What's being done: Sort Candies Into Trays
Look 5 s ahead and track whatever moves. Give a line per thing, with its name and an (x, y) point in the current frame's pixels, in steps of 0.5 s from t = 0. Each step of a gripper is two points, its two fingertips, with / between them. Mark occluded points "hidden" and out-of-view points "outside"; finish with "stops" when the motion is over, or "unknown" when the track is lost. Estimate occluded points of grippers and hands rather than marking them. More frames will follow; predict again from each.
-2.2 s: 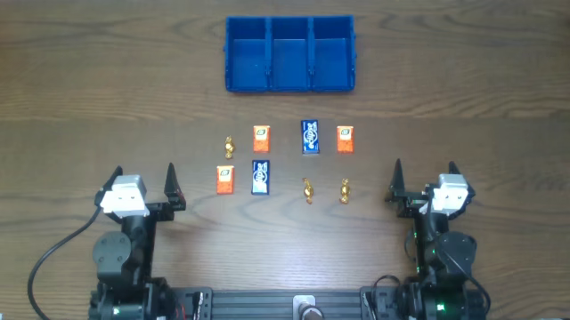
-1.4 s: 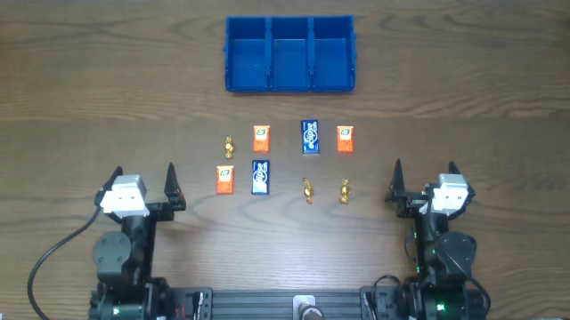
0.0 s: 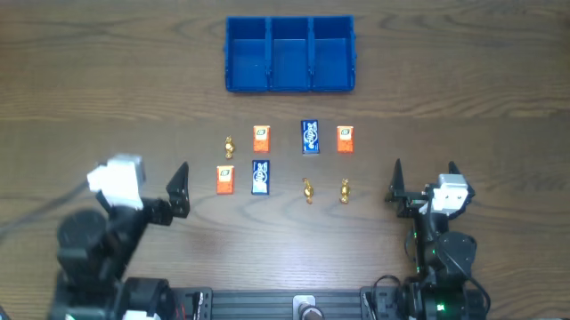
orange Tic Tac box: (225, 180) (225, 180) (225, 180) (225, 179) (229, 150) (240, 83) (249, 68) stops
robot's left gripper: (141, 147)/(192, 159) (198, 152)/(240, 153) (213, 173)/(252, 173) (222, 173)/(245, 172) (228, 158)/(242, 158) (246, 19)/(261, 17) (237, 31)/(267, 30) (264, 81)/(302, 83) (256, 142)/(287, 142) (266, 143)/(279, 142) (262, 57)/(277, 56)

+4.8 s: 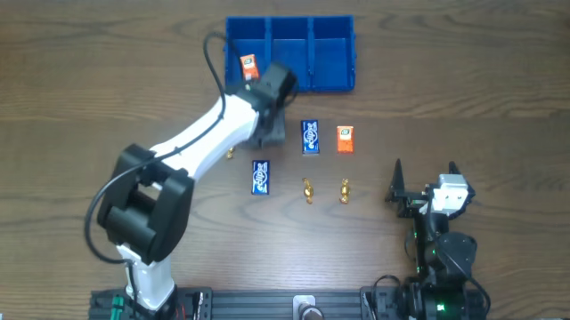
orange Tic Tac box: (345, 139) (345, 139) (345, 139) (345, 139) (346, 140) (346, 140) (325, 112) (246, 37) (245, 63) (244, 73) (243, 73)
robot's left gripper: (264, 126)/(277, 126) (242, 32)/(256, 31) (238, 47)/(268, 46) (306, 47)/(352, 50) (337, 131)/(373, 135) (350, 135)/(363, 136) (337, 93)/(352, 94) (241, 23)/(256, 22) (244, 38)/(259, 38) (206, 11)/(248, 8) (74, 88)/(142, 89)

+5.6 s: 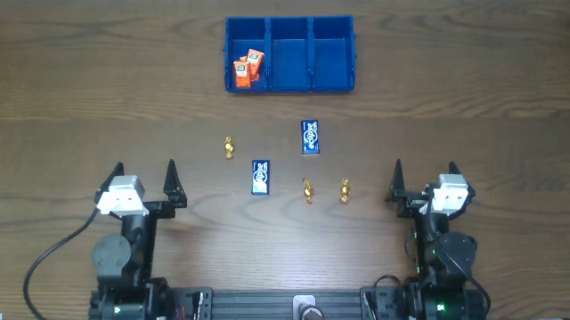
blue Eclipse gum pack: (260, 177) (260, 177) (260, 177) (260, 177) (260, 177) (261, 178) (262, 179) (262, 178) hidden hidden (291, 68)
robot's right gripper: (400, 161)/(449, 162) (400, 161)/(449, 162) (401, 157)/(451, 158) (369, 138)/(415, 129) (255, 139)/(297, 129) (240, 184)/(280, 183) (255, 182)/(276, 183) (258, 181)/(270, 181) (277, 40)/(292, 42) (283, 49)/(295, 48) (275, 47)/(315, 46)

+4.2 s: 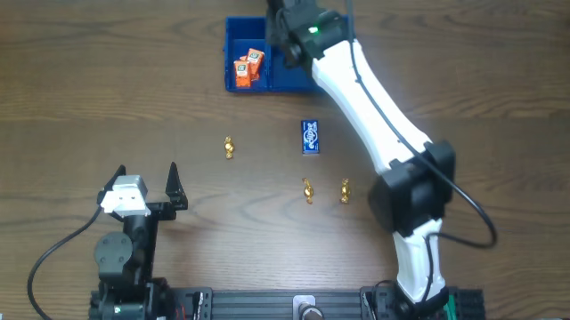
blue Eclipse gum pack: (310, 137) (310, 137) (310, 137) (310, 137) hidden hidden hidden hidden hidden hidden (300, 52)
robot's right gripper: (282, 19)/(296, 20) (286, 48)/(299, 48) (283, 41)/(330, 40) (295, 137)/(336, 135) (299, 146)/(329, 146) (303, 145)/(316, 146) (291, 70)/(307, 71) (285, 43)/(298, 43) (288, 45)/(302, 45) (267, 44)/(303, 43) (212, 107)/(249, 98)

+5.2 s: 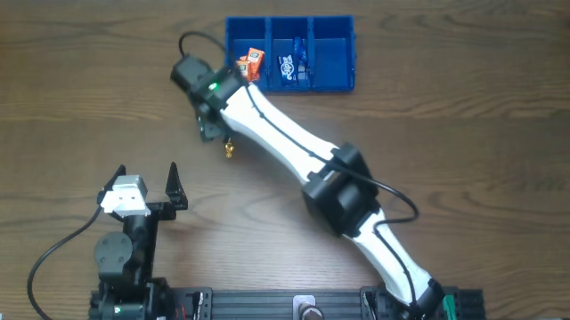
gold-wrapped candy: (229, 148) (229, 148) (229, 148) (229, 148) hidden hidden (330, 55) hidden (321, 63) stops
robot's right gripper: (216, 131)/(250, 124) (221, 151)/(242, 148) (225, 150)/(236, 148) (236, 145)/(242, 144) (341, 17)/(349, 18) (332, 45)/(338, 46) (316, 44)/(353, 47) (298, 97)/(339, 97) (293, 185)/(329, 182) (297, 193)/(323, 192) (305, 191)/(312, 191)

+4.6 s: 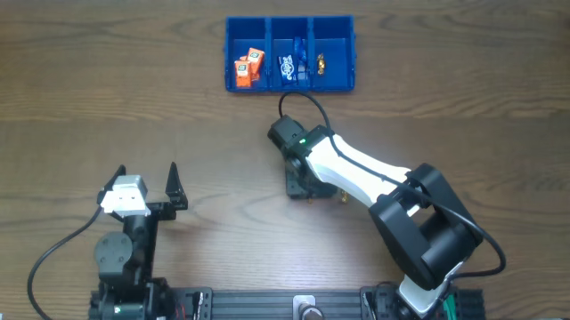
gold-wrapped candy: (308, 190) hidden hidden hidden (333, 52) hidden (336, 60) stops
robot's right gripper: (301, 193)/(319, 192) (306, 191)/(311, 190) (318, 109)/(325, 110) (332, 39)/(338, 40) (329, 42)/(339, 43) (323, 50)/(351, 51) (335, 149)/(369, 150) (333, 190)/(362, 193) (339, 190)/(356, 192) (342, 191)/(351, 192) (344, 174)/(349, 174)

